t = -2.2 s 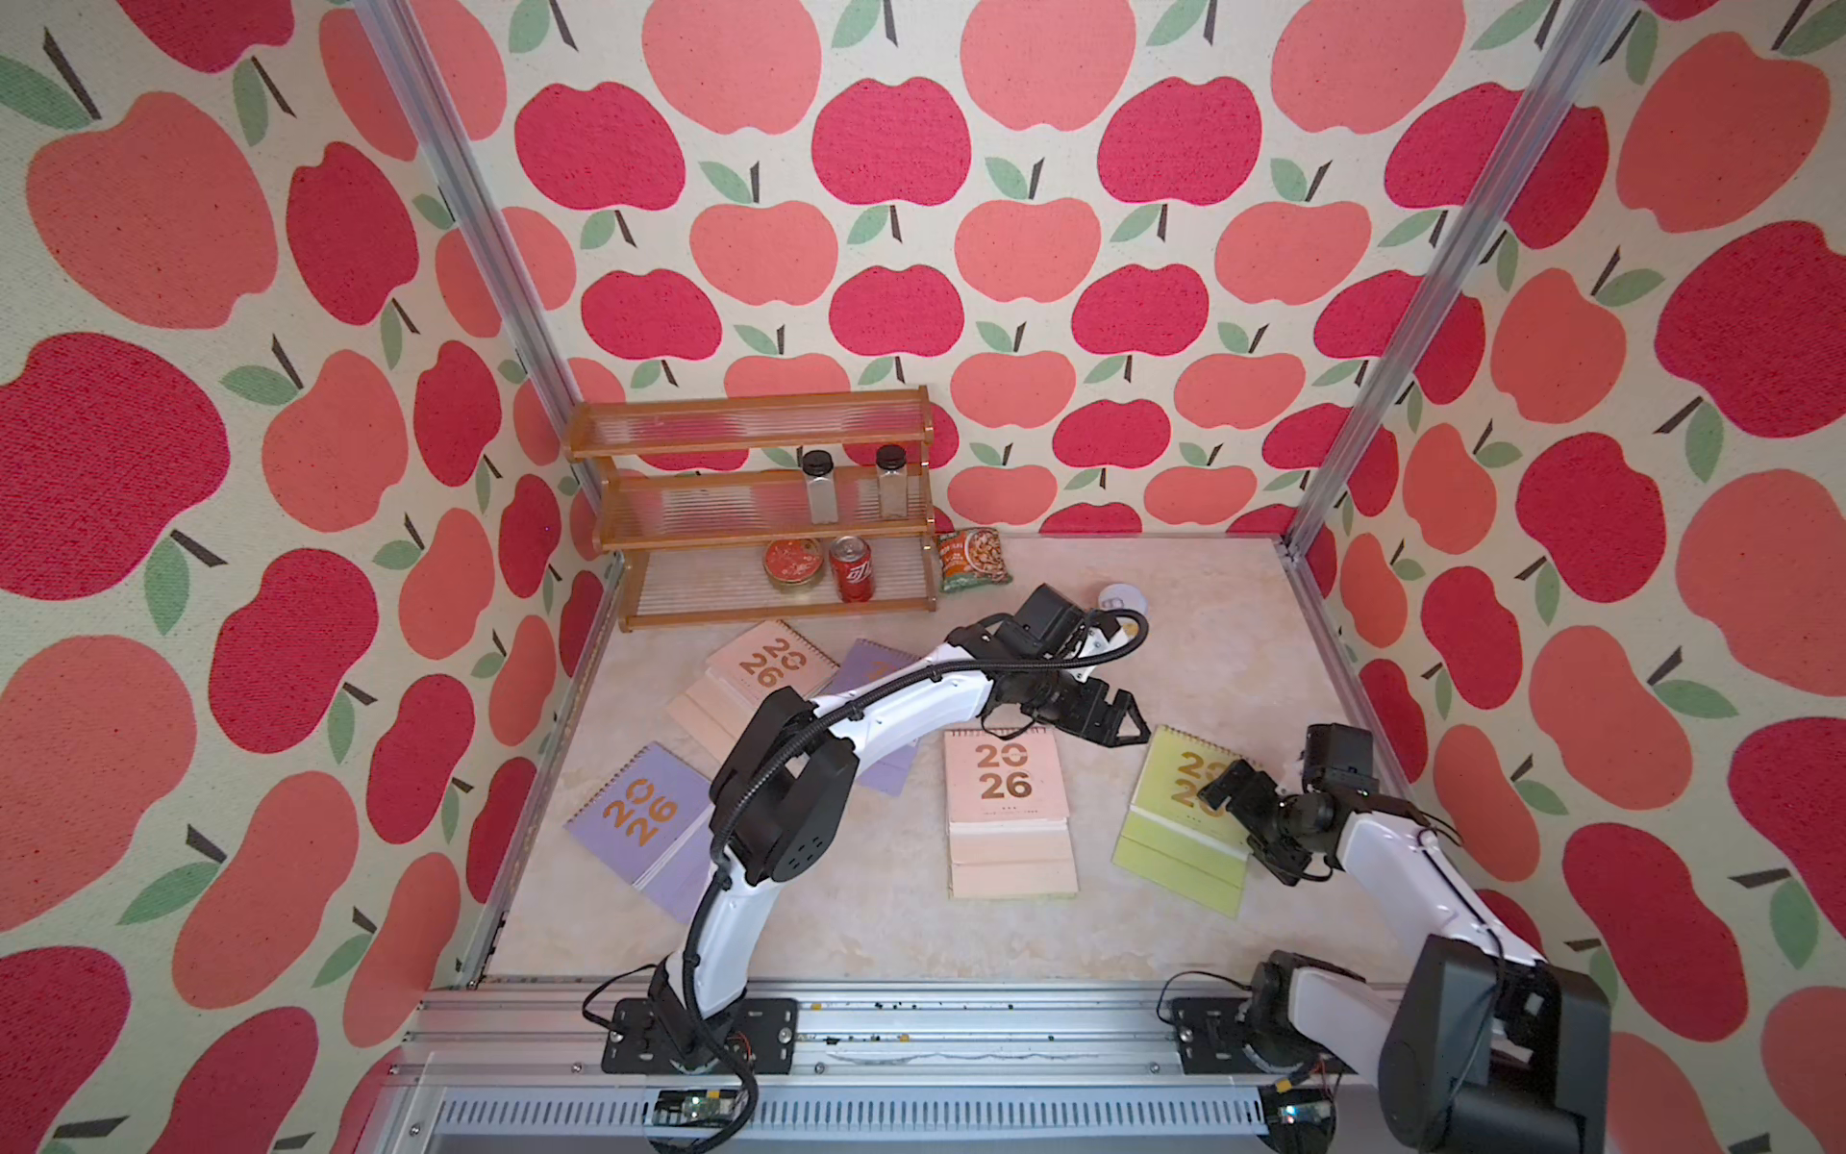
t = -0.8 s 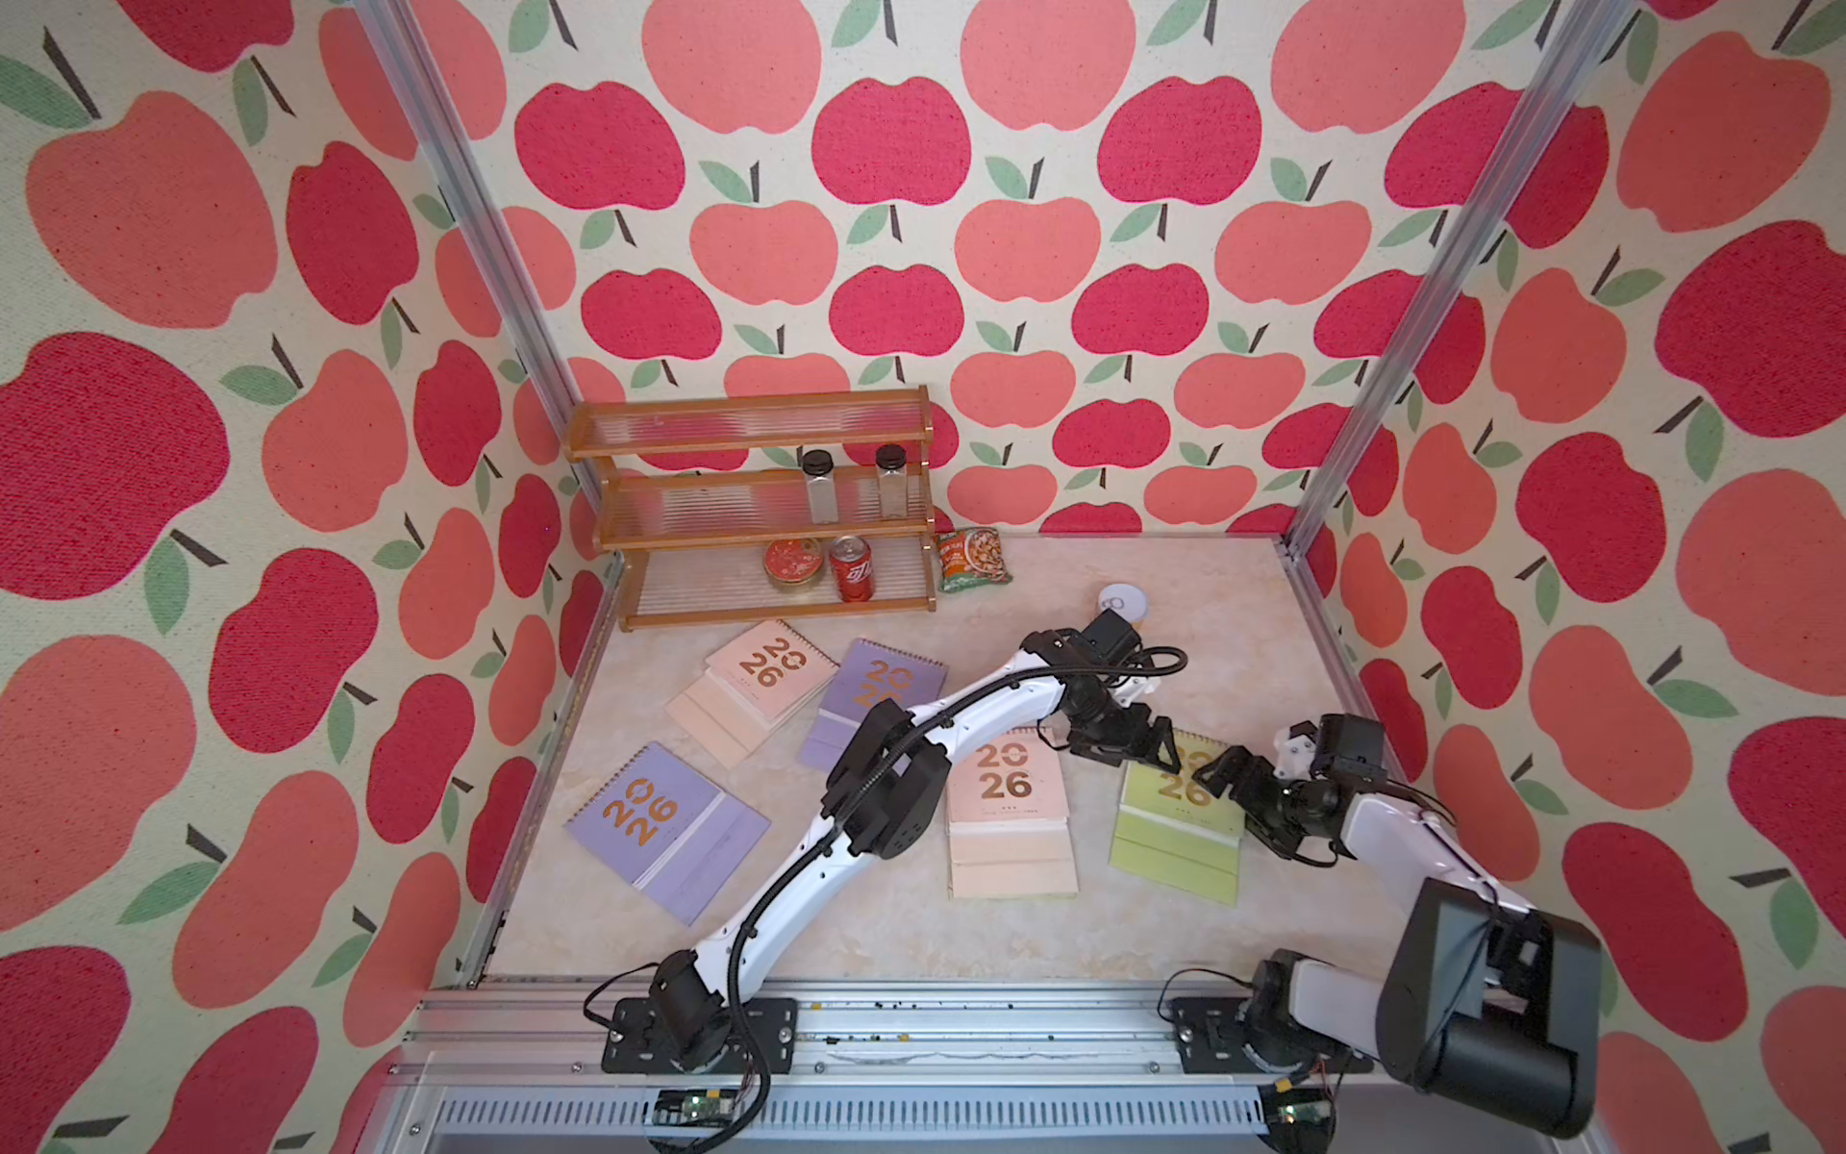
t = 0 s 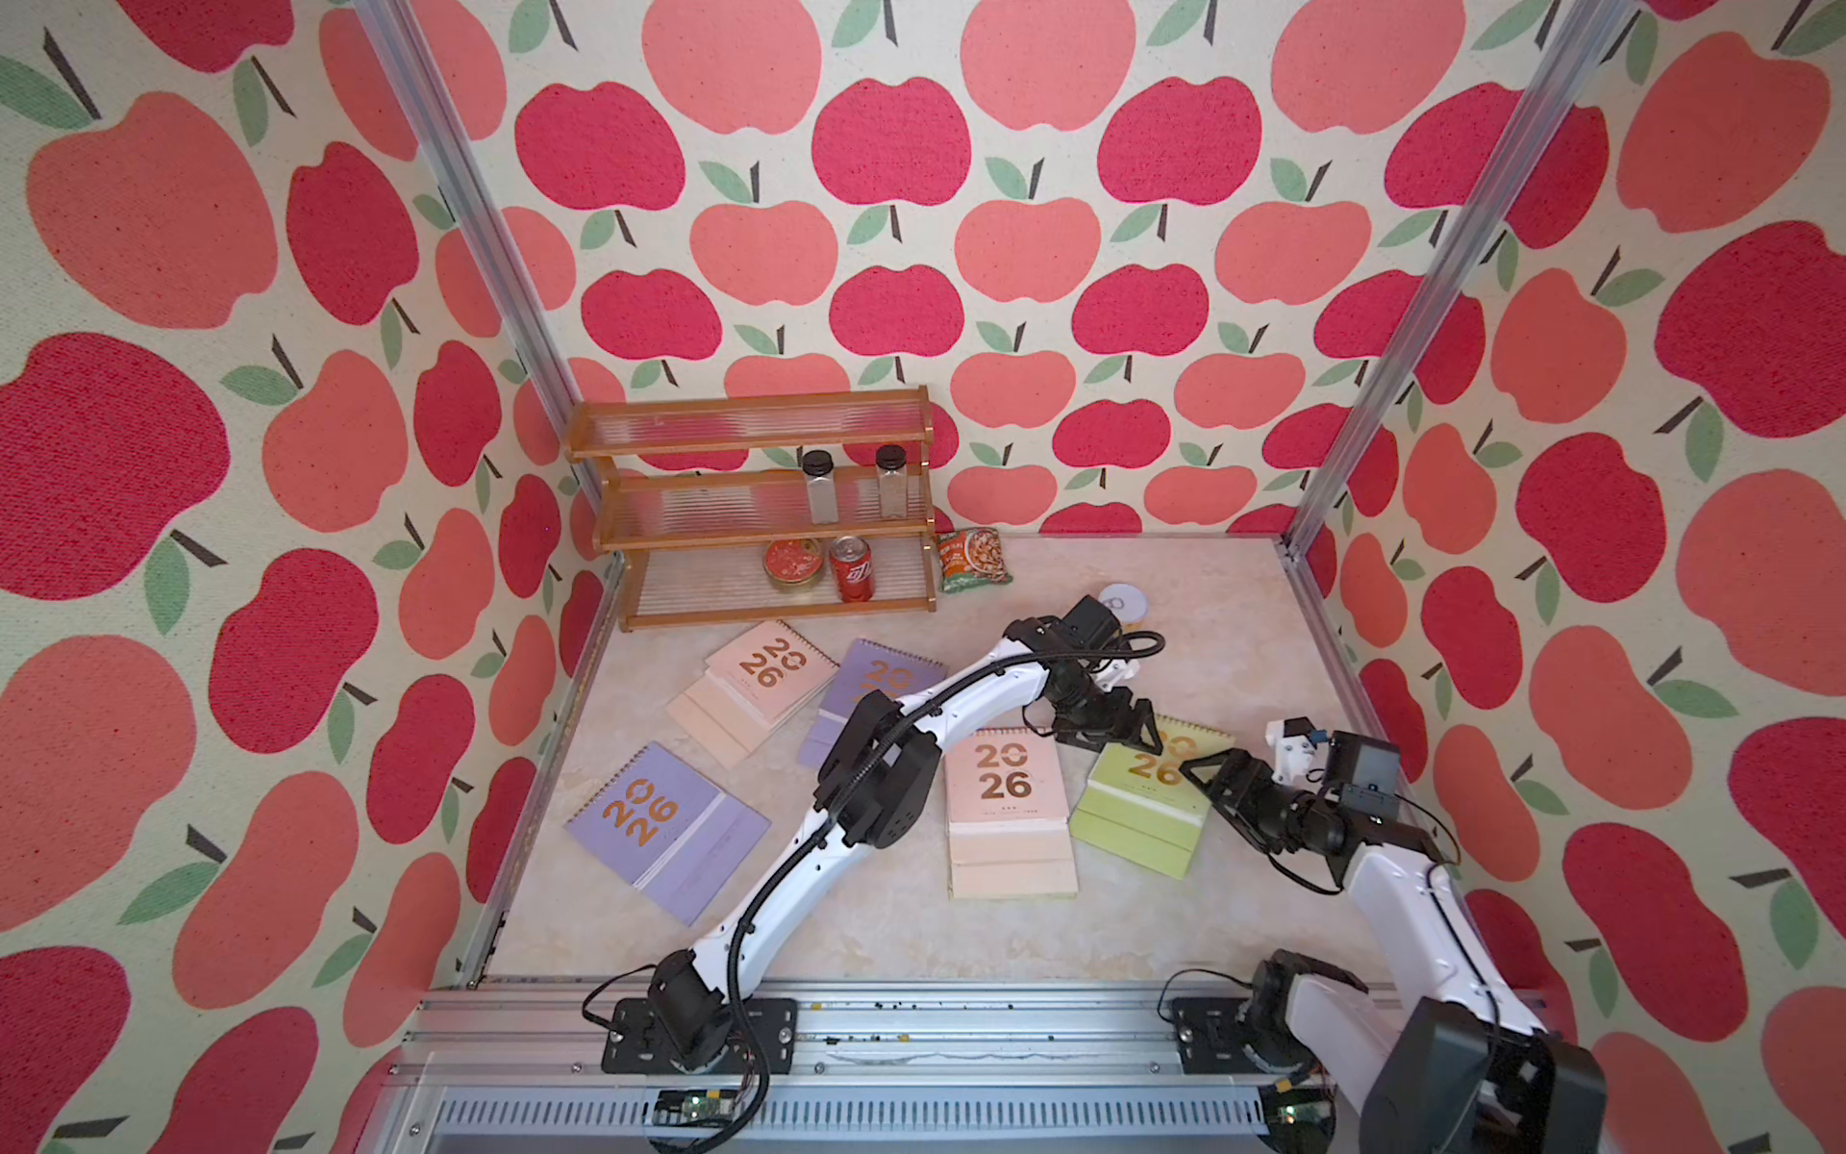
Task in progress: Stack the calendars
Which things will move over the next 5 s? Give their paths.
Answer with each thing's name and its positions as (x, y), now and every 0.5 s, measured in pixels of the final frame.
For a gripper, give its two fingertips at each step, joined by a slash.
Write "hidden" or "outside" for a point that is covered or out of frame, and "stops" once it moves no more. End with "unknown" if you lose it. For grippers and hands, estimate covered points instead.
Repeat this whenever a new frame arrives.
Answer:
green 2026 calendar: (1151, 793) (1151, 786) (1151, 782) (1160, 767) (1142, 728) (1055, 713) (1011, 756) (1009, 786) (1010, 799) stops
robot's left gripper: (1110, 750)/(1162, 752) (1109, 748)/(1159, 749) (1112, 749)/(1162, 749) (1113, 748)/(1162, 749) (1076, 656)/(1130, 662) (905, 607)/(963, 607) (848, 615)/(908, 611) stops
robot's right gripper: (1182, 766)/(1212, 800) (1185, 760)/(1203, 784) (1178, 768)/(1190, 784) (1186, 773)/(1191, 778) (1214, 699)/(1219, 703) (1089, 699)/(1091, 701) (1041, 749)/(1043, 751) (1043, 775)/(1045, 777) (1045, 785)/(1047, 788) (1049, 788)/(1057, 794) (1061, 781)/(1089, 792)

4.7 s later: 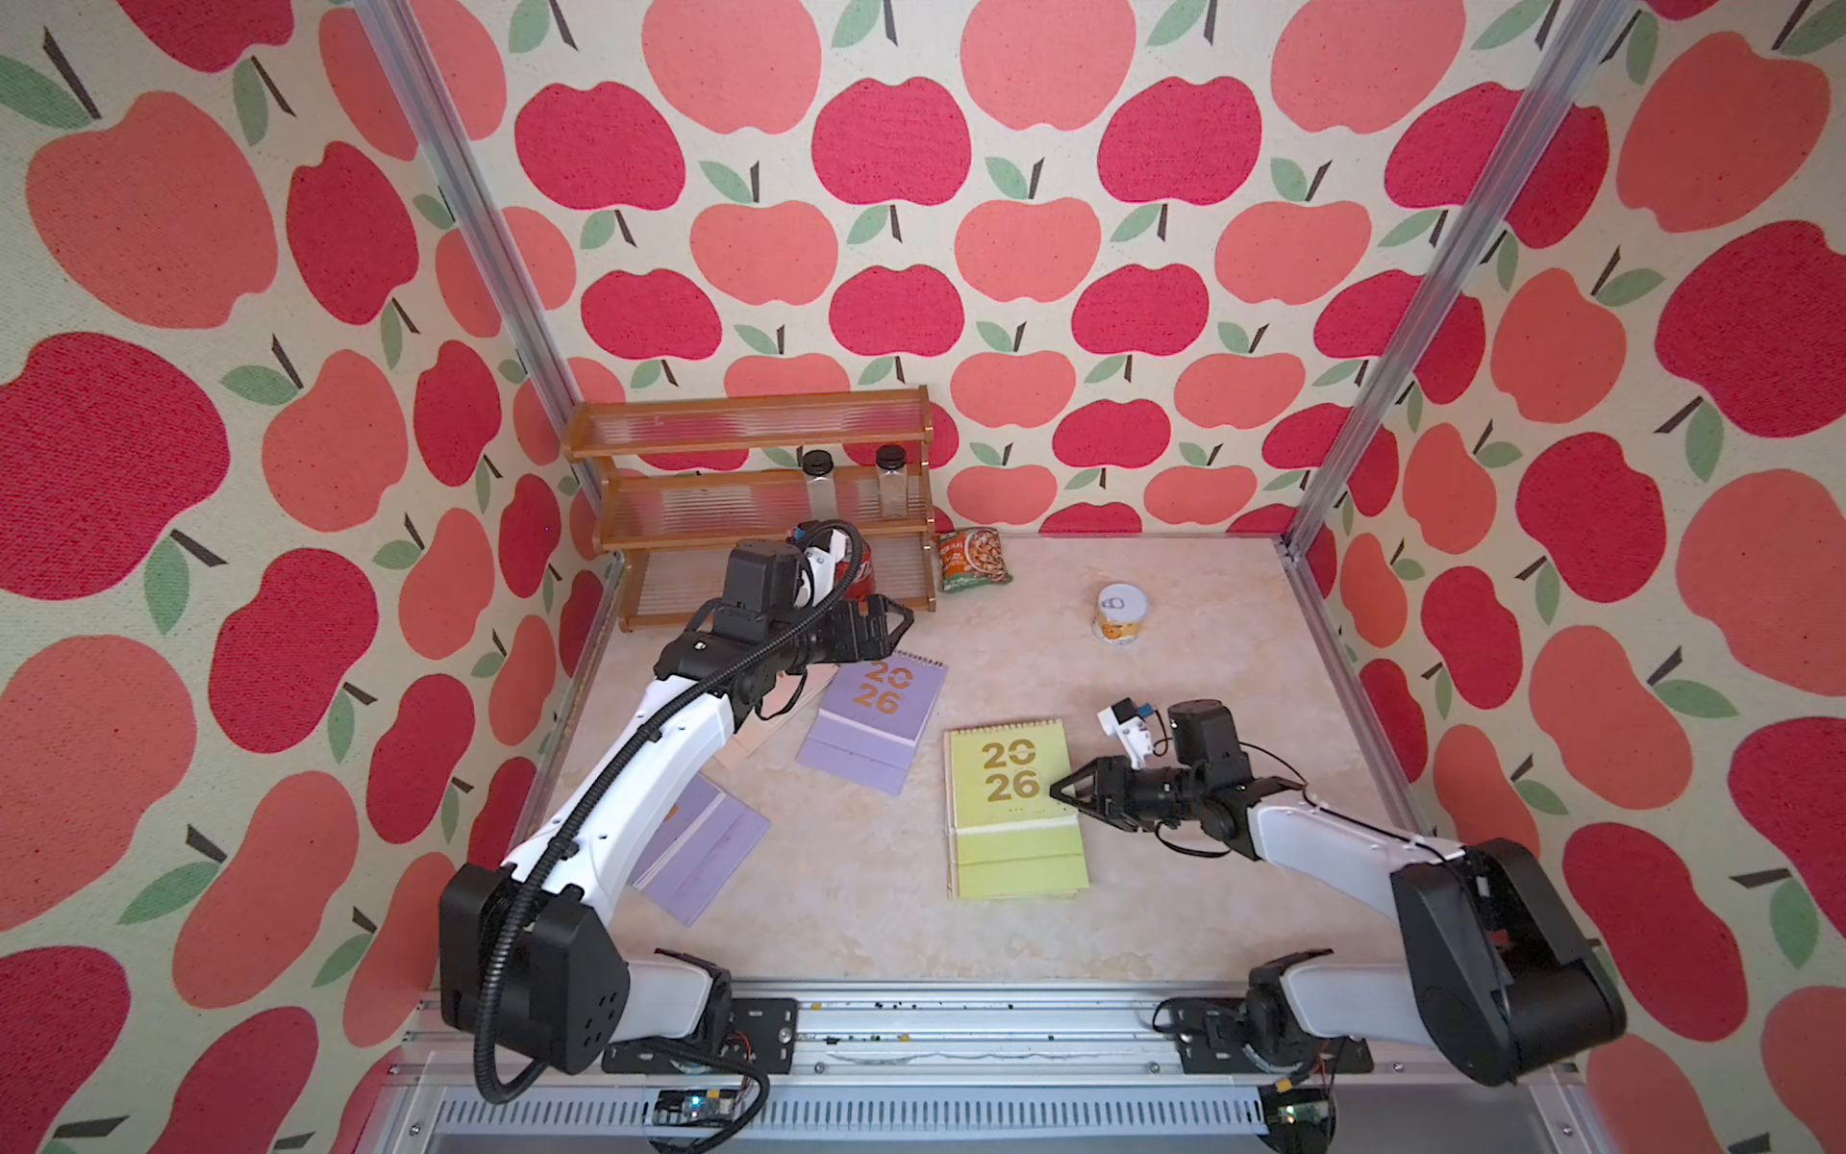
robot's left gripper: (849, 621)/(908, 617) (850, 625)/(909, 621) (850, 626)/(909, 622) (850, 627)/(909, 625) (849, 632)/(907, 629) (849, 636)/(907, 632) (848, 641)/(907, 637) (845, 643)/(904, 640) (820, 672)/(877, 659) (816, 685)/(871, 670) (816, 693)/(870, 677)
robot's right gripper: (1051, 790)/(1067, 800) (1061, 782)/(1092, 792) (1042, 785)/(1074, 790) (1035, 785)/(1068, 789) (1039, 788)/(1073, 792) (1036, 818)/(1071, 820) (1034, 823)/(1071, 825) (1034, 795)/(1080, 799) (1009, 694)/(1054, 697) (966, 664)/(1008, 668) (942, 663)/(980, 668)

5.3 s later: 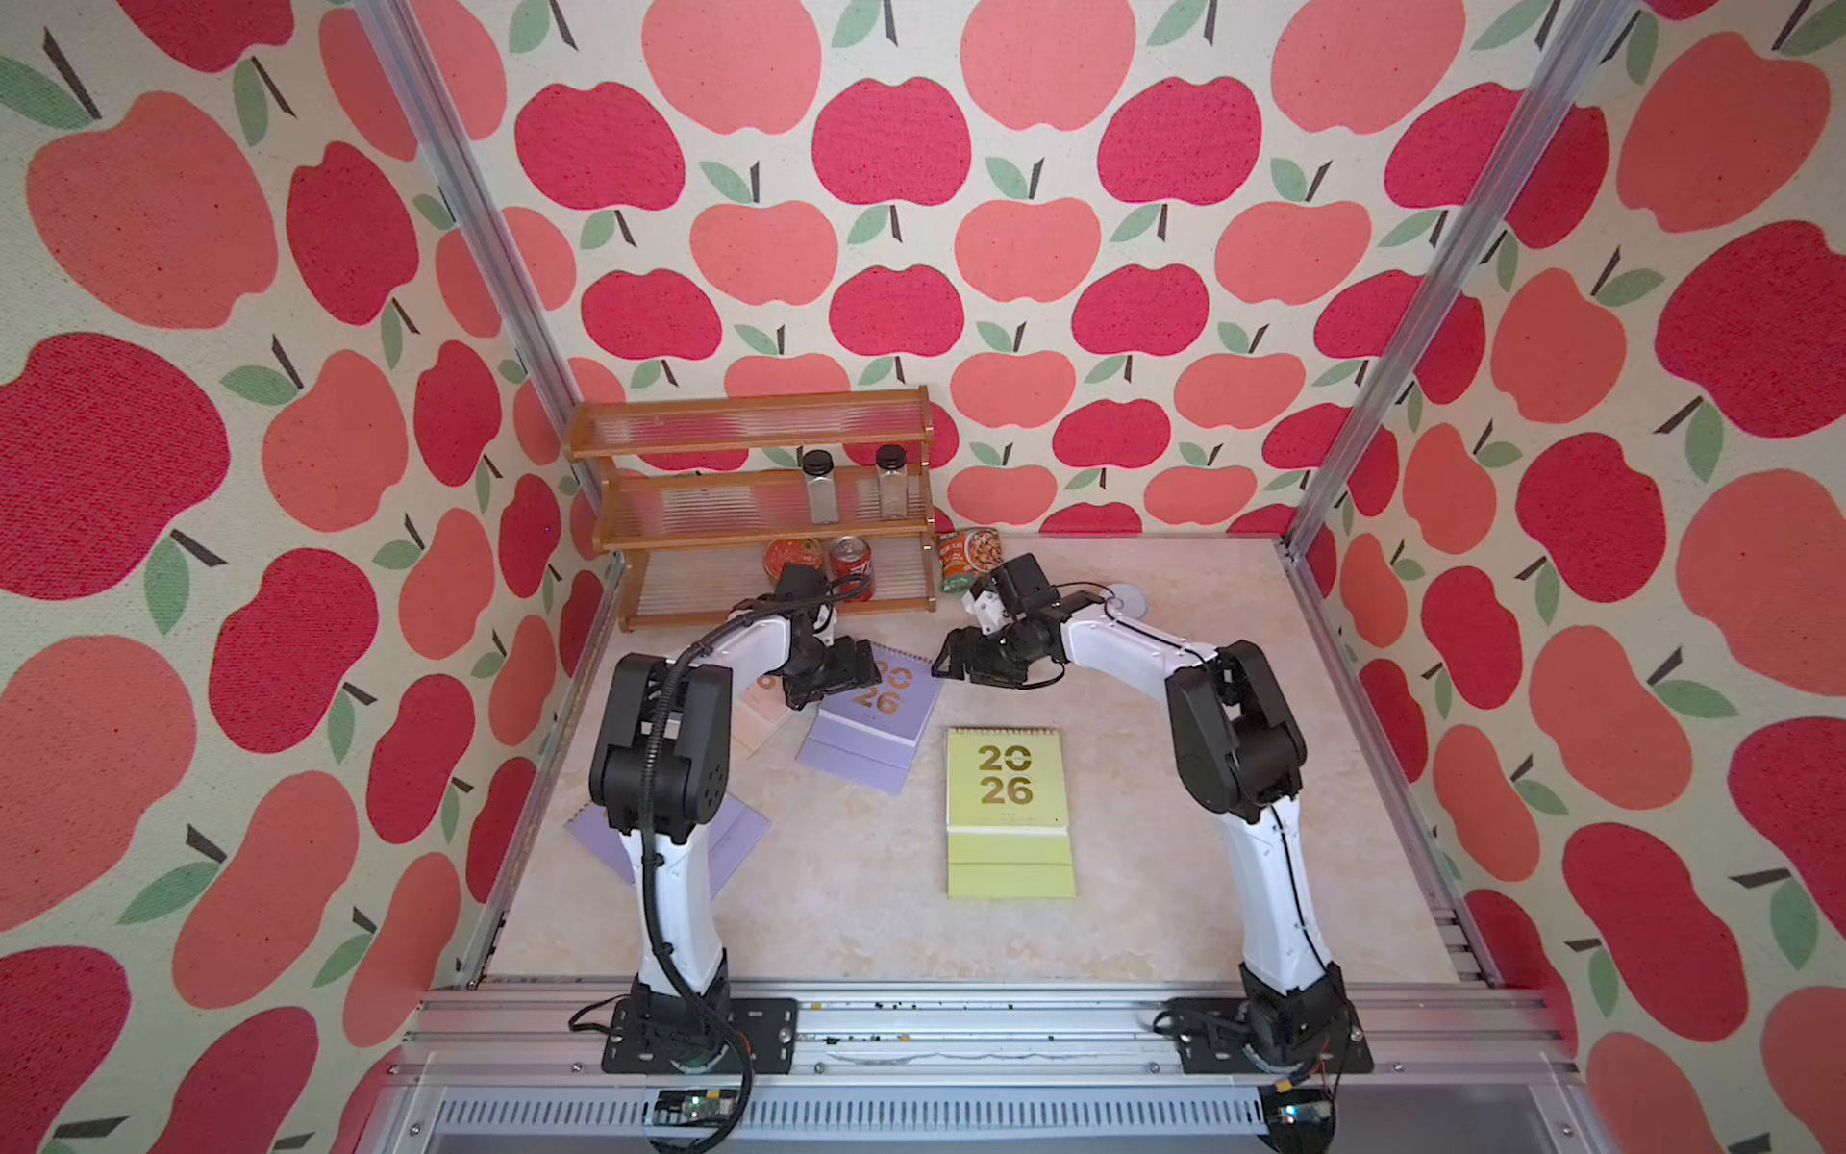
robot's left gripper: (824, 695)/(878, 680) (832, 692)/(884, 677) (836, 695)/(886, 677) (834, 695)/(882, 676) (833, 695)/(880, 676) (832, 698)/(879, 678) (810, 689)/(860, 669) (786, 666)/(834, 647) (781, 654)/(818, 637) (797, 657)/(830, 643) (815, 655)/(839, 646)
robot's right gripper: (933, 670)/(971, 677) (915, 674)/(949, 684) (909, 672)/(942, 684) (905, 653)/(932, 667) (900, 651)/(920, 664) (892, 671)/(904, 678) (888, 676)/(891, 678) (882, 672)/(884, 673) stops

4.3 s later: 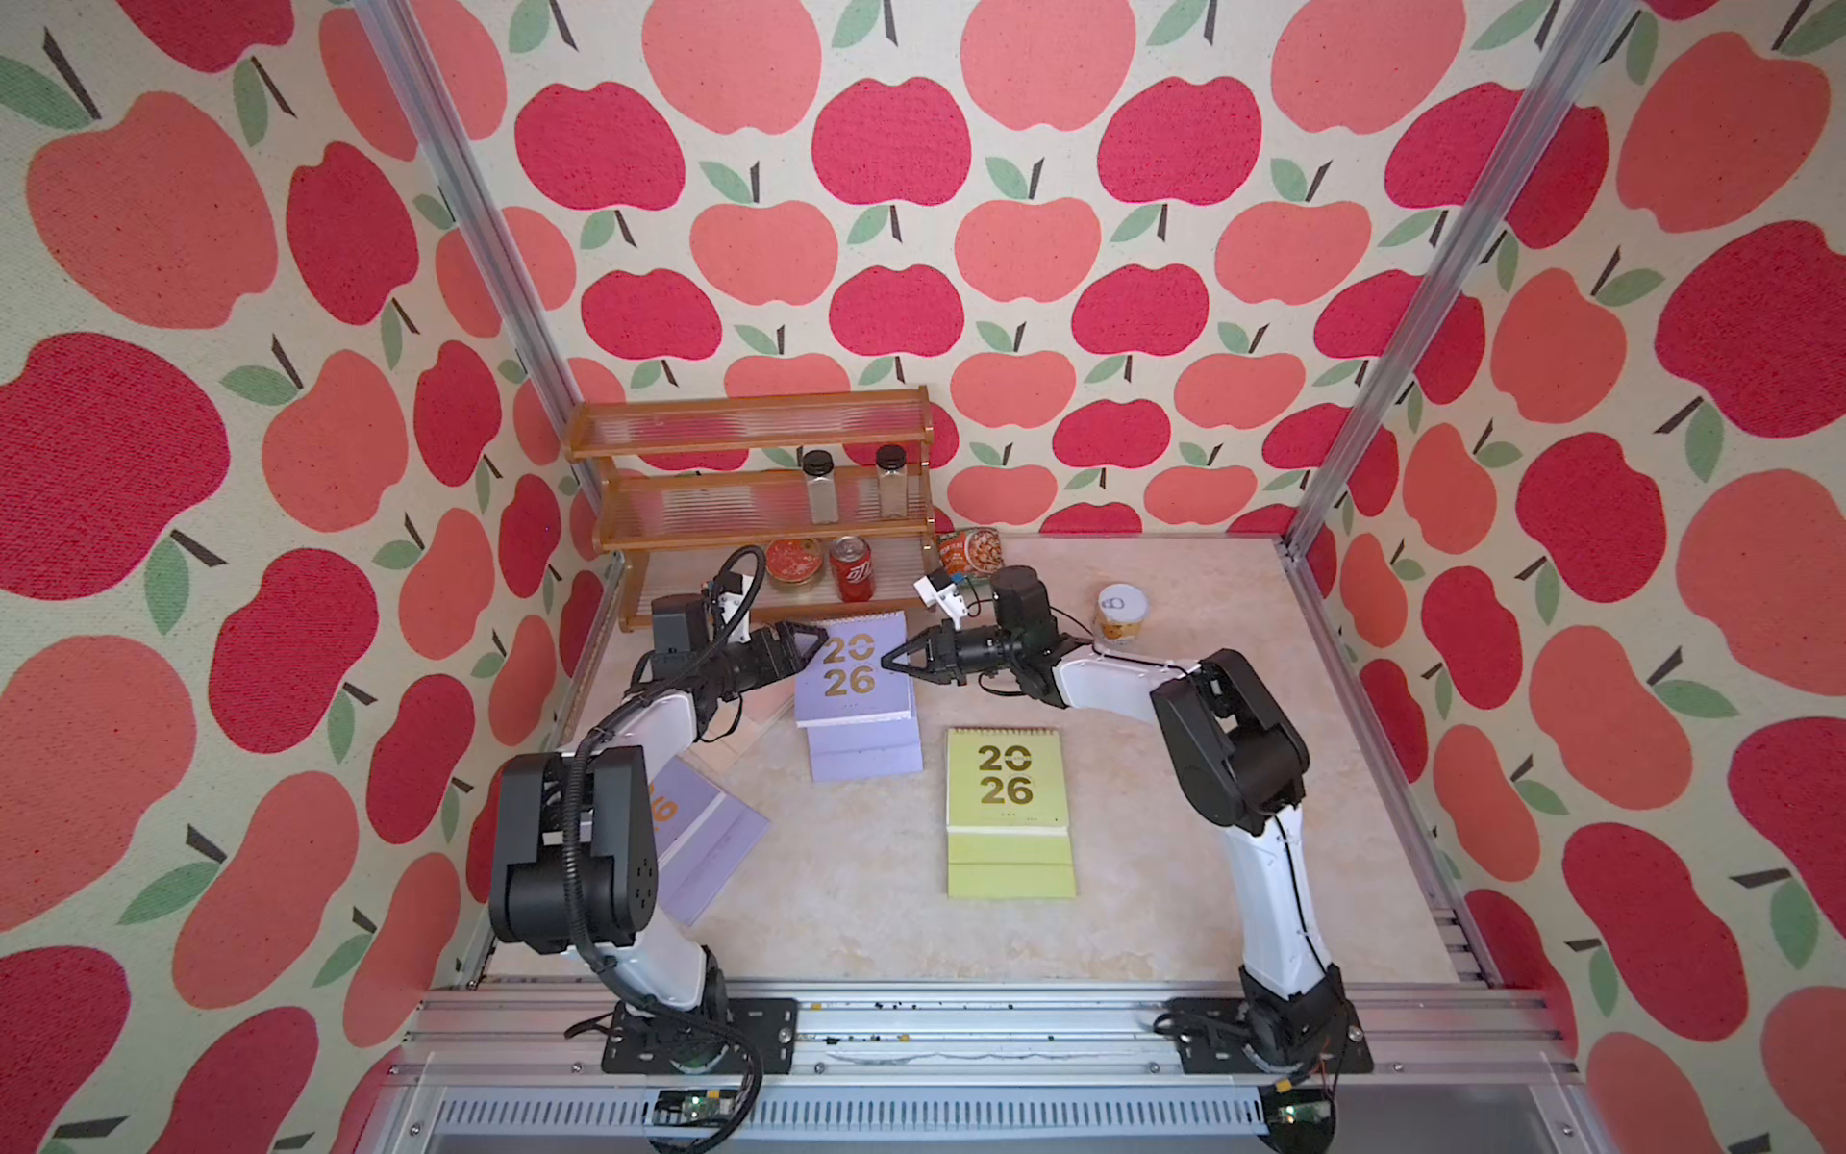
purple 2026 calendar: (857, 698) (859, 696) (861, 694) (862, 692) (862, 683) (862, 678) (862, 666) (869, 661) (881, 663) (889, 664) (916, 690)
robot's left gripper: (791, 649)/(824, 636) (810, 655)/(836, 644) (821, 657)/(841, 651) (828, 649)/(838, 646) (834, 643)/(837, 641) (831, 629)/(834, 628) (824, 612)/(827, 611) (836, 607)/(837, 606) (848, 614)/(850, 613) (859, 612)/(861, 611) (838, 608)/(878, 611)
robot's right gripper: (882, 662)/(884, 663) (883, 662)/(884, 664) (891, 659)/(892, 661) (893, 658)/(894, 660) (897, 658)/(898, 659) (903, 644)/(909, 648) (952, 653)/(963, 657) (942, 648)/(945, 645) (926, 652)/(925, 648) (914, 658)/(913, 657) (942, 671)/(943, 671)

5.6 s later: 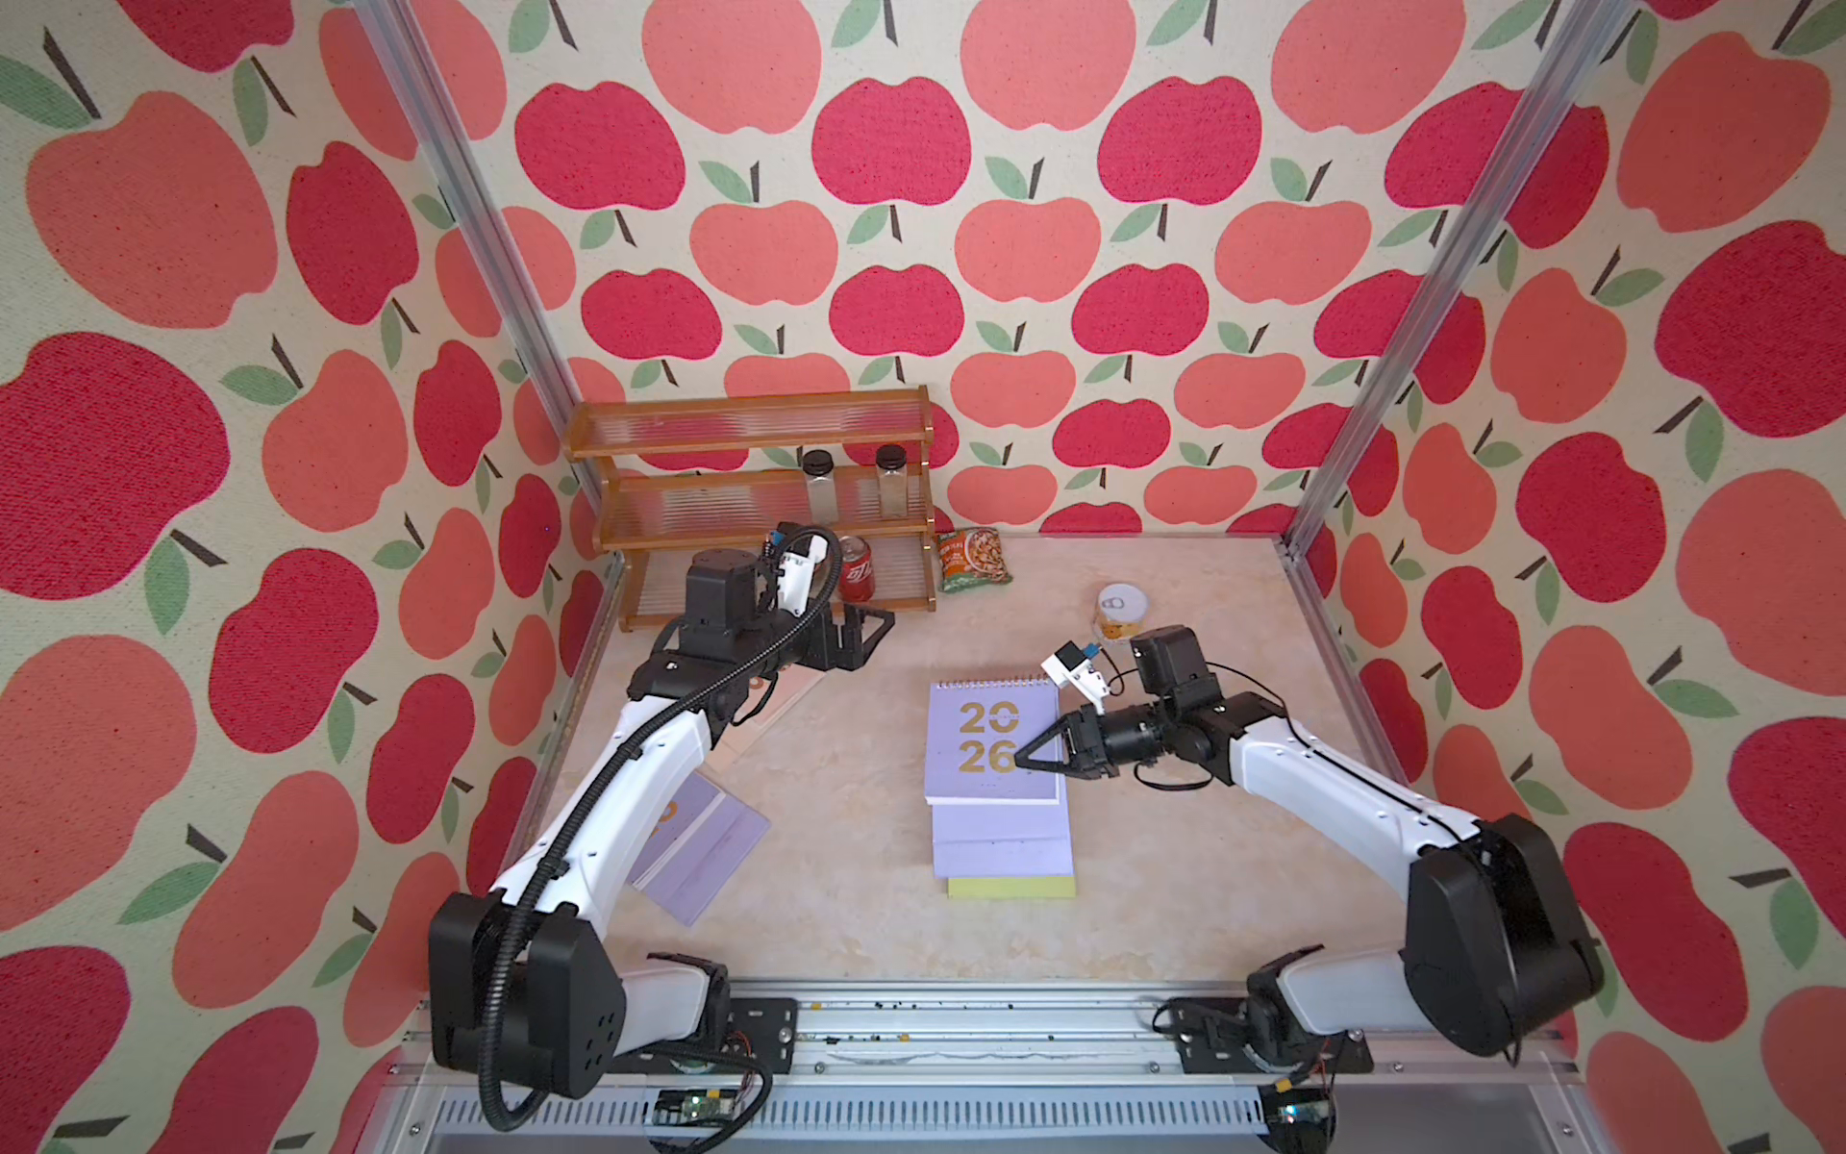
purple 2026 calendar: (998, 779) (1001, 796) (1007, 801) (1012, 812) stops
robot's right gripper: (1017, 759)/(1019, 761) (1021, 779)/(1023, 781) (1026, 781)/(1029, 783) (1033, 793)/(1035, 796) (1037, 793)/(1057, 804) (1052, 809)/(1084, 817) (1043, 803)/(1077, 806) (1035, 801)/(1070, 803) (1040, 808)/(1077, 812) (1034, 829)/(1072, 833) (1036, 845)/(1088, 835)

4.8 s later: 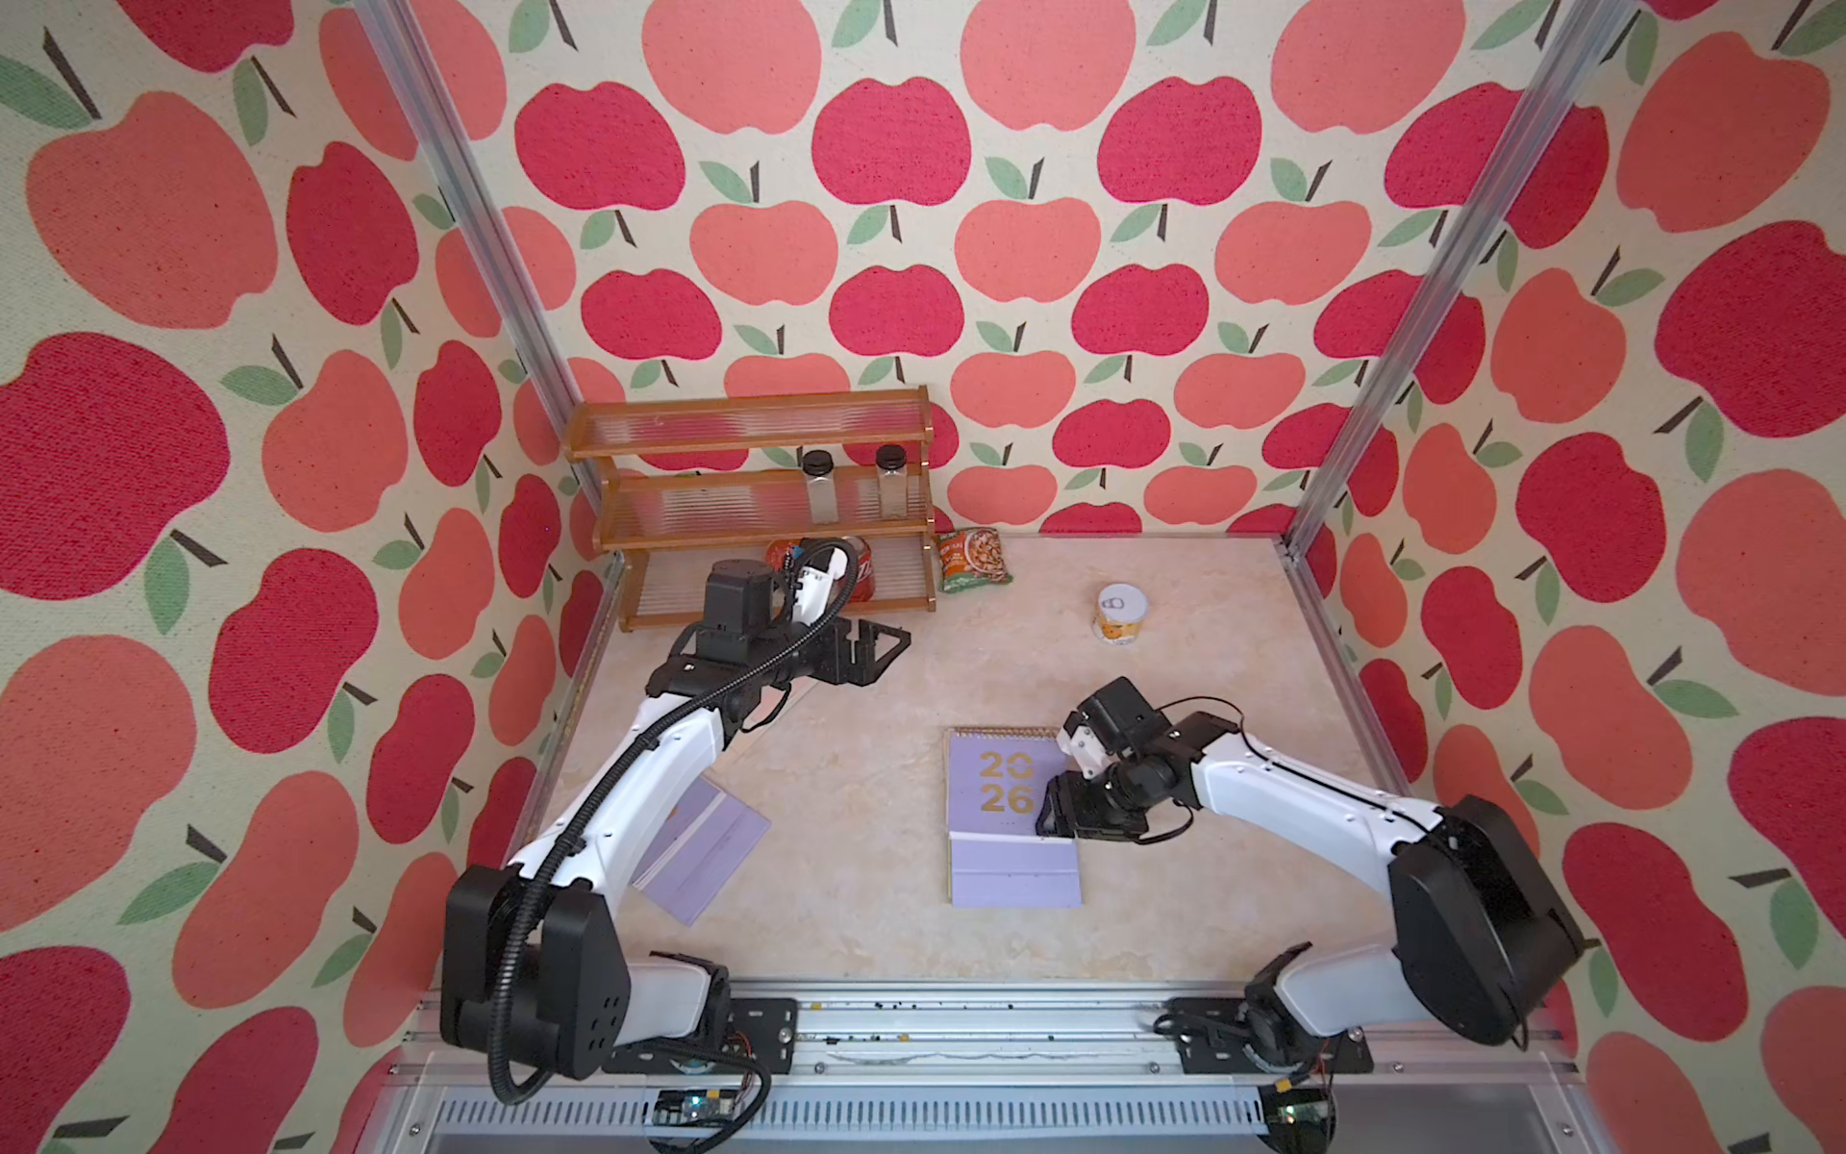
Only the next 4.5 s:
robot's left gripper: (852, 626)/(906, 638) (852, 625)/(906, 638) (850, 626)/(905, 638) (849, 627)/(903, 639) (847, 629)/(902, 640) (846, 630)/(901, 640) (845, 629)/(900, 640) (843, 629)/(899, 639) (787, 594)/(845, 589) (709, 644)/(756, 604)
robot's right gripper: (1038, 830)/(1077, 833) (1019, 874)/(1073, 824) (1000, 935)/(1021, 854) (1006, 920)/(1022, 839) (1005, 908)/(1020, 828) (1003, 901)/(1020, 822) (1005, 899)/(1021, 821) (1005, 898)/(1022, 820) (930, 830)/(970, 763) (839, 682)/(889, 655)

